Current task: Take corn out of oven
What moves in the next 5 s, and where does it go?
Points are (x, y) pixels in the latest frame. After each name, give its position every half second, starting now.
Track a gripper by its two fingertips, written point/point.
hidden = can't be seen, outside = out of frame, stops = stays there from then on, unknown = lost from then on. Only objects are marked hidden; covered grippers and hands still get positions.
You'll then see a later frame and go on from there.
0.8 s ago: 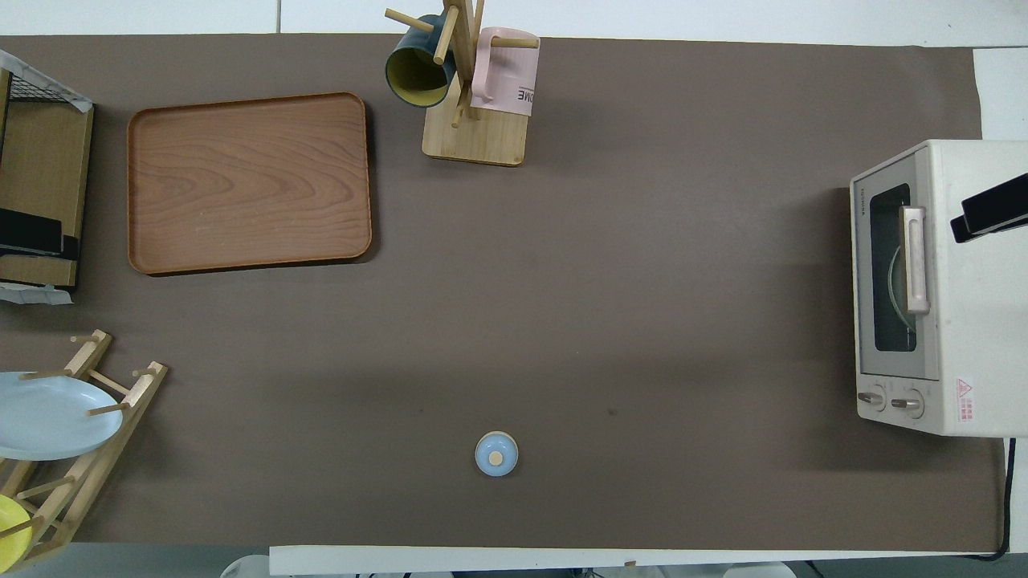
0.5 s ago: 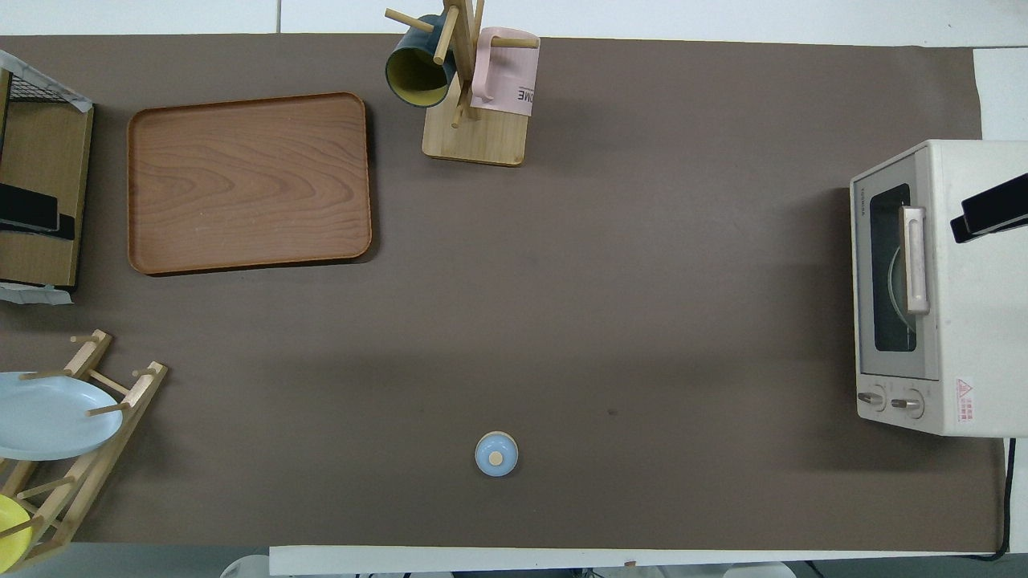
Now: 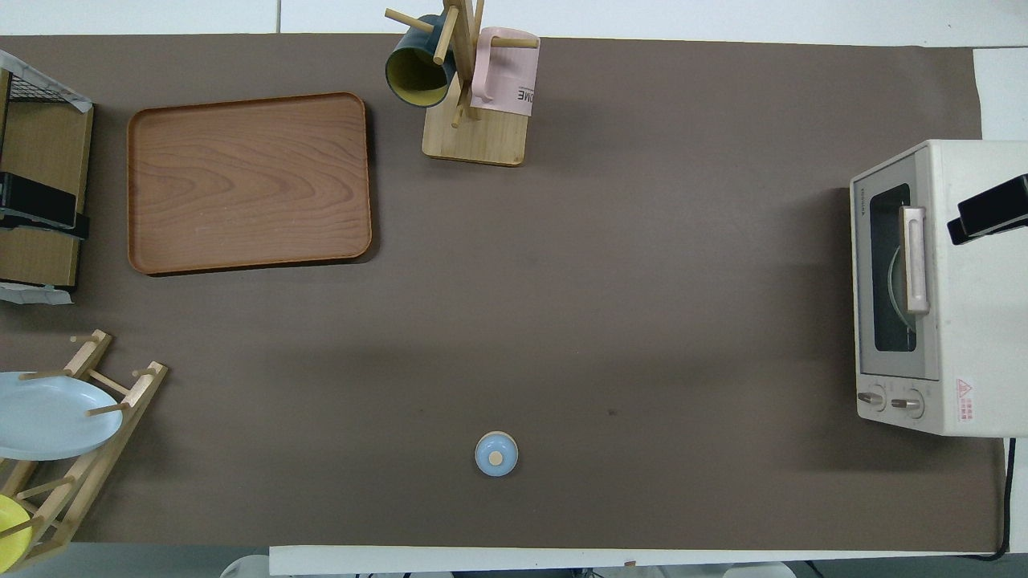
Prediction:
toaster oven door: (895, 265) (895, 265) (895, 265) (895, 265) (878, 266) (835, 270) (808, 275) stops
light green plate: (941, 283) (941, 283) (941, 283) (941, 283) (935, 283) (911, 283) (891, 283) (888, 283) (888, 283) hidden hidden
robot's left gripper: (65, 225)/outside (35, 229)/outside stops
robot's right gripper: outside/(960, 234) (958, 223)/(948, 225) (931, 245)/(930, 245) (915, 259)/(914, 259) (878, 256)/(878, 256) (760, 248)/(760, 249) (732, 244)/(732, 244) (724, 237)/(694, 239) (821, 265)/(776, 266) (837, 275)/(798, 278) (833, 278)/(828, 279)

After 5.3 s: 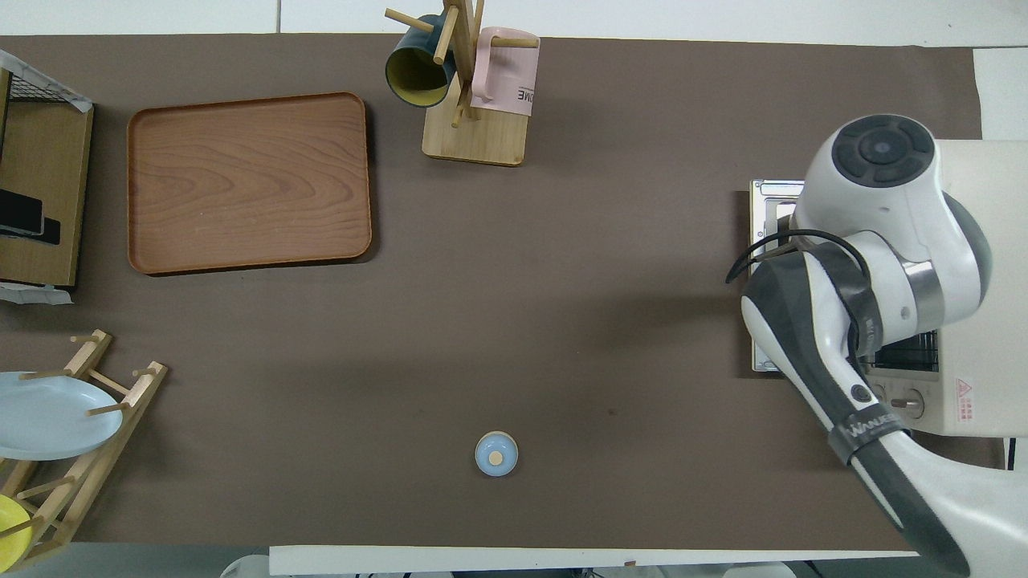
toaster oven door: (806, 276) (806, 276) (806, 276) (806, 276) (806, 276) (806, 276) (806, 276) (806, 276) (853, 269) (892, 265) (895, 265)
light green plate: hidden (672, 251) (486, 286) (467, 292) stops
yellow corn cob: hidden (679, 251) (488, 281) (464, 291) hidden (464, 291) (464, 291) (462, 291) (331, 233) (239, 191) (246, 175)
robot's left gripper: (33, 231)/outside (33, 231)/outside (33, 231)/outside (35, 244)/outside (167, 252)/(83, 275) (405, 263)/(346, 298) (467, 285)/(415, 312) (471, 279)/(437, 301) (339, 209)/(305, 220) (240, 172)/(205, 174) (218, 177)/(147, 181)
robot's right gripper: (805, 272)/(802, 273) (605, 261)/(603, 262) (429, 292)/(427, 292) (404, 294)/(378, 291) (573, 223)/(538, 219) (693, 274)/(692, 274) (732, 286)/(732, 286) (745, 282)/(744, 282) (807, 265)/(806, 265) (913, 261)/(910, 262) (961, 238)/(899, 250)

